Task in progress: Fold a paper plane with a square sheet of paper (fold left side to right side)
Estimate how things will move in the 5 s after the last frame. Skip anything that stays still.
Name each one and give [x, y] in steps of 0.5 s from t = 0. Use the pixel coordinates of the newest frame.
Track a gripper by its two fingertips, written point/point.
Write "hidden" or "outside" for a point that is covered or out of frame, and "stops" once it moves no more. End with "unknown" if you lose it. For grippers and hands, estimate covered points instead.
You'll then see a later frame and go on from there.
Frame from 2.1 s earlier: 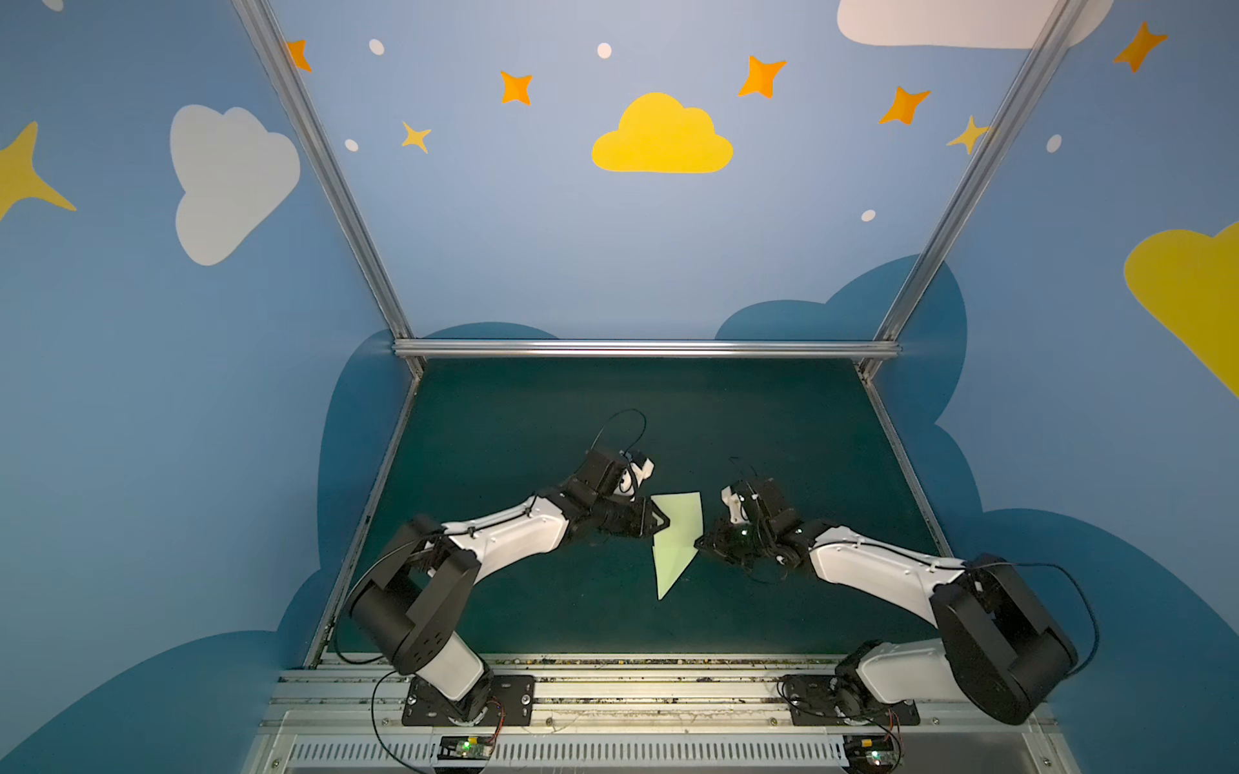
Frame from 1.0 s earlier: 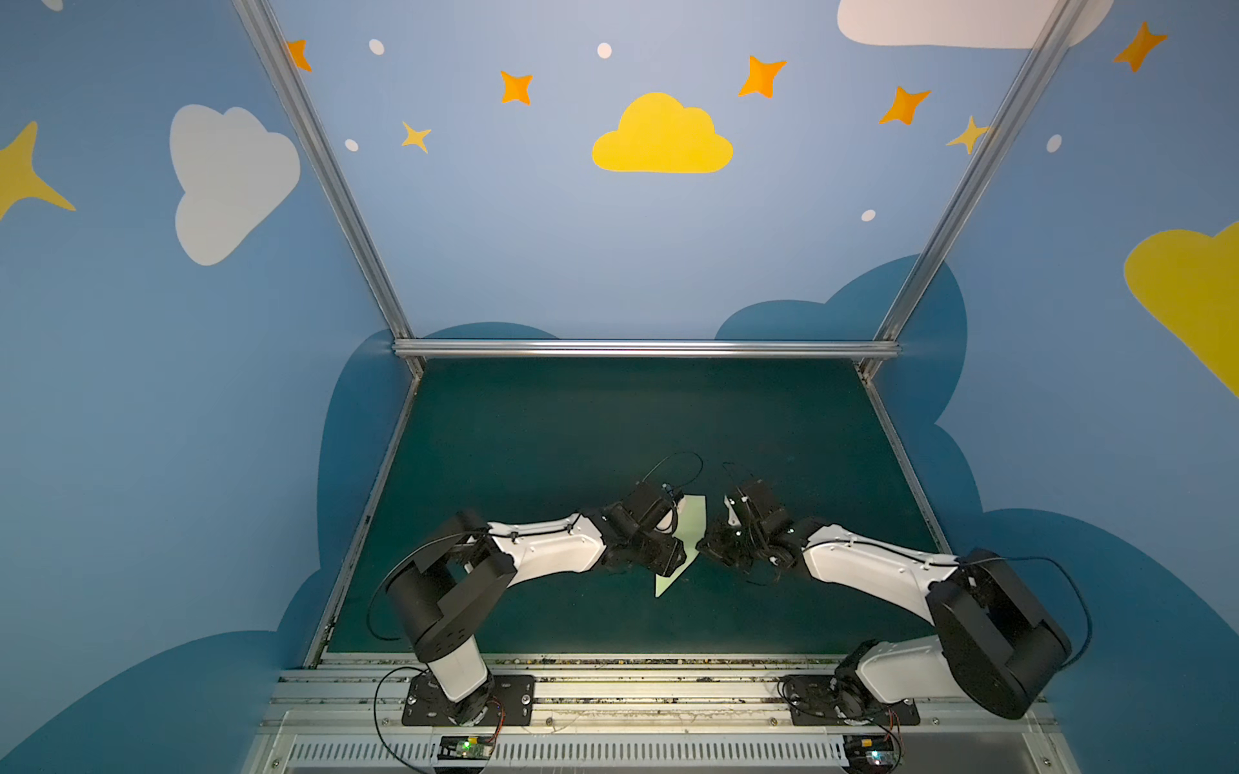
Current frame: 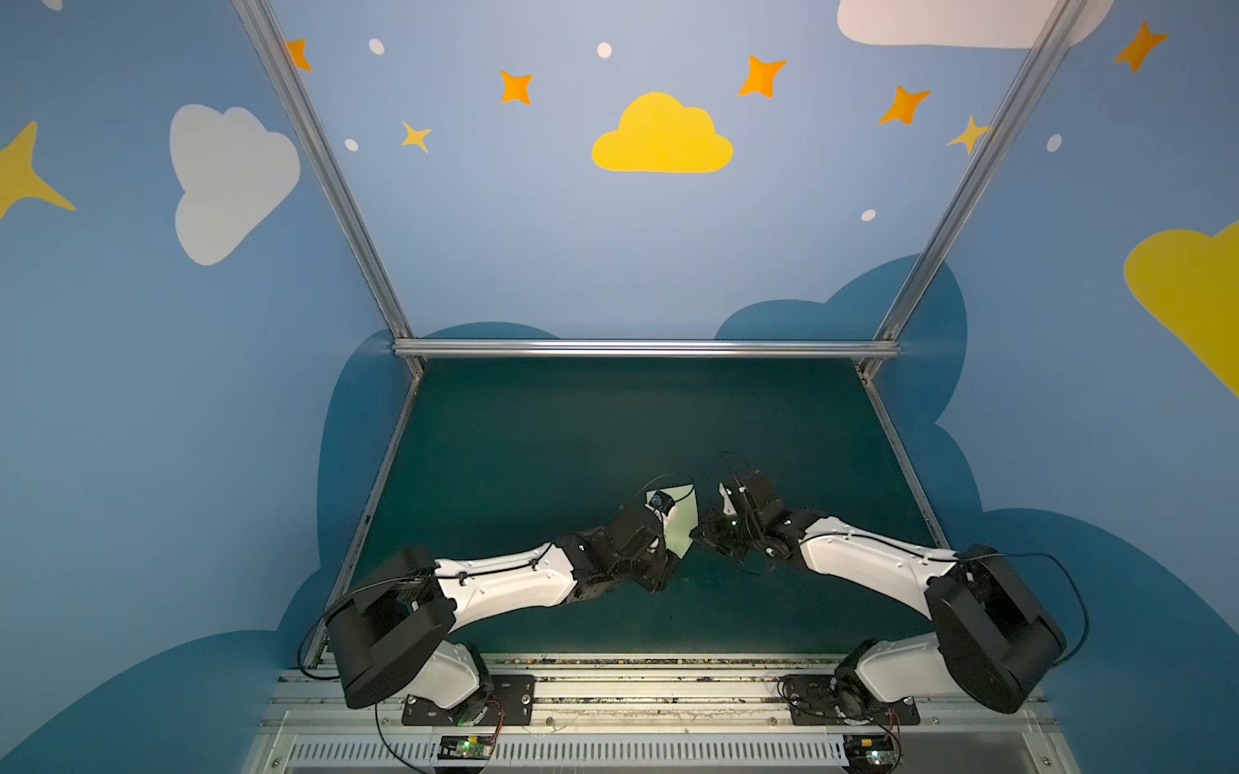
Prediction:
light green paper: [672, 528] [672, 528] [672, 528] [672, 528] [674, 529] [676, 530] [677, 530] [680, 530] [688, 532] stops
right gripper: [691, 532]/[693, 538] [691, 532]/[693, 538] [691, 532]/[693, 538] [691, 532]/[693, 538] [691, 532]/[693, 538] [691, 532]/[693, 538] [691, 531]/[693, 537] [691, 530]/[693, 536] [698, 527]/[701, 534] [708, 531]/[712, 538] [707, 553]/[711, 559]

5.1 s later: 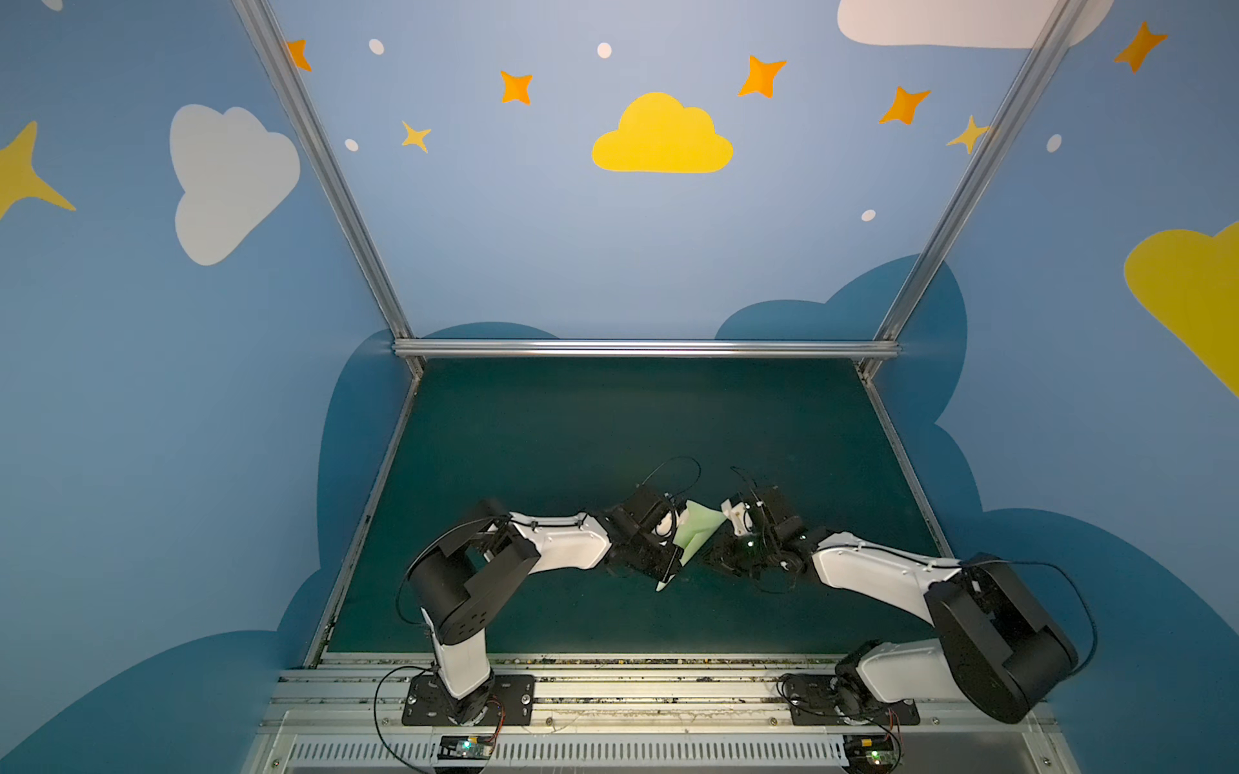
right gripper: [707, 557]/[710, 563] [687, 546]/[691, 551] [681, 542]/[685, 548] [681, 542]/[685, 548] [681, 542]/[685, 548] [682, 542]/[686, 548] [683, 544]/[687, 549] [685, 547]/[689, 553] [681, 555]/[685, 561] stops

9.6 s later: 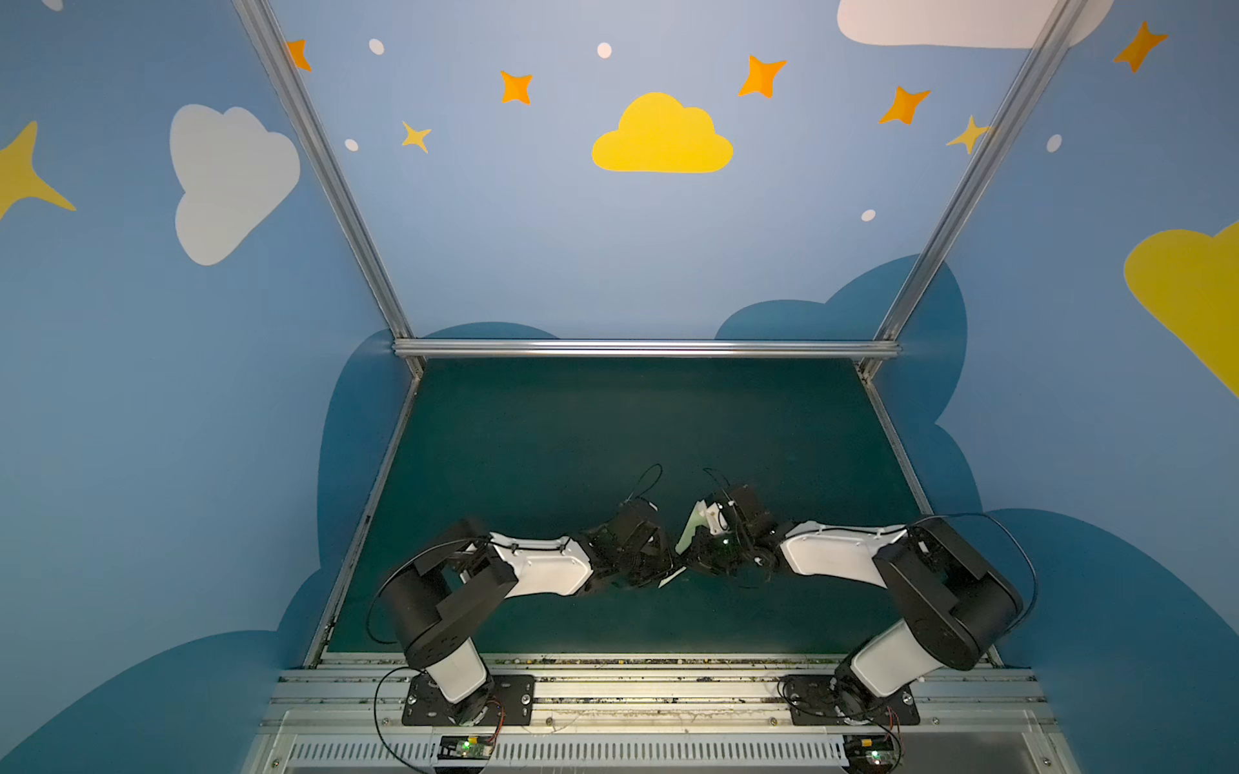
left gripper: [674, 565]/[668, 573] [676, 569]/[670, 575] [676, 567]/[670, 575] [649, 584]/[644, 593] [653, 579]/[647, 588] [674, 565]/[668, 572] [678, 566]/[672, 572] [671, 571]/[666, 578] [663, 578]/[657, 585] [661, 581]/[655, 588] [678, 569]/[672, 576]

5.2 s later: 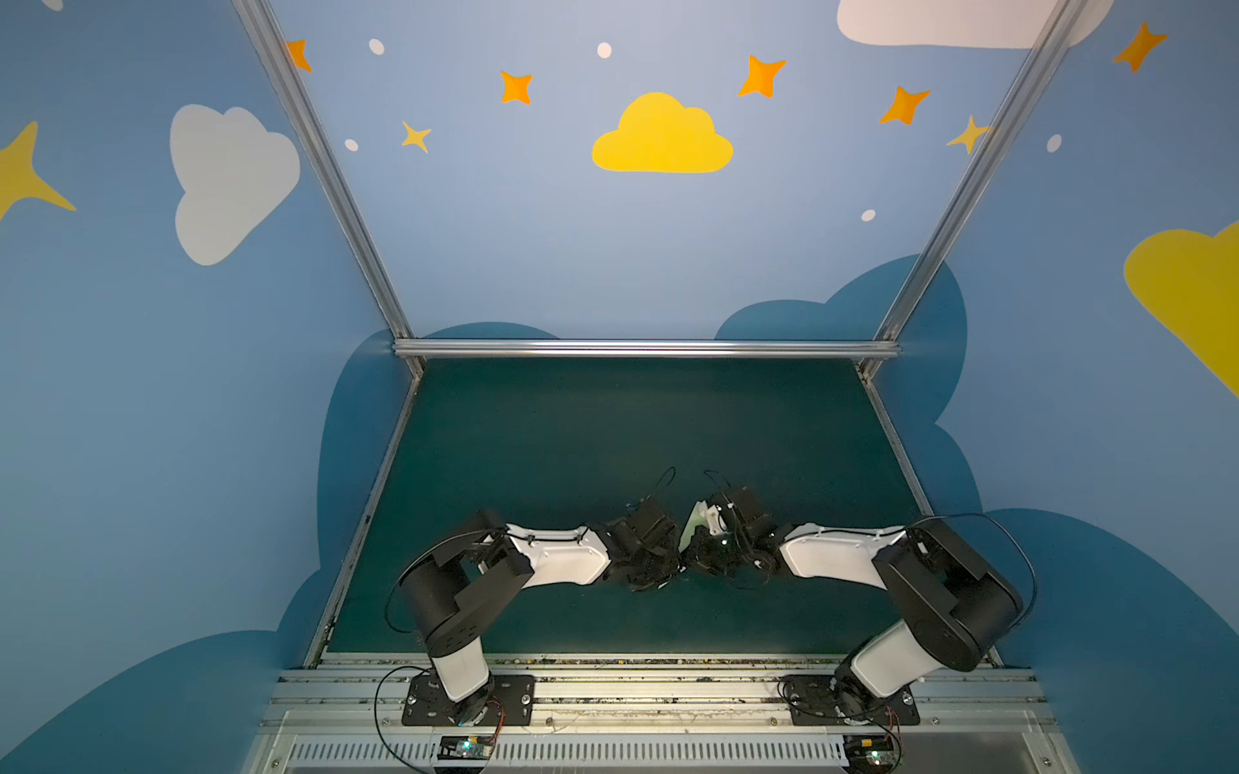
left gripper: [679, 567]/[674, 575] [670, 575]/[664, 582] [648, 590]/[643, 598] [676, 571]/[670, 579] stops
right gripper: [678, 559]/[681, 565] [678, 559]/[681, 565] [678, 559]/[681, 565] [678, 559]/[681, 565] [678, 559]/[681, 565] [683, 561]/[687, 566] [684, 560]/[688, 566] [687, 555]/[691, 561] [699, 548]/[703, 553] [710, 538]/[714, 544] [721, 527]/[725, 533]

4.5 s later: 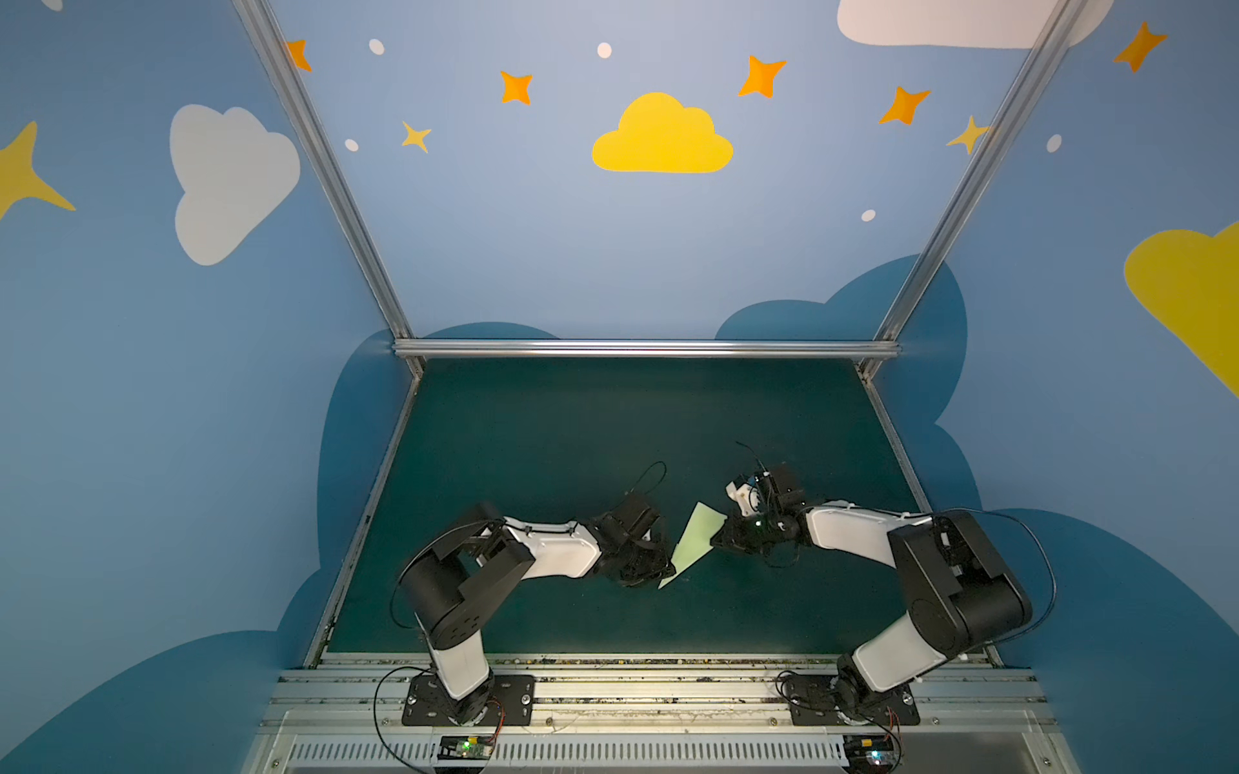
right gripper: [710, 538]/[714, 544] [721, 527]/[725, 533] [732, 516]/[736, 522] [743, 505]/[747, 511] [730, 531]/[736, 538] [714, 534]/[718, 542] [710, 536]/[716, 542] [720, 528]/[726, 535] [732, 518]/[738, 526] [740, 515]/[746, 523] [711, 535]/[715, 541]

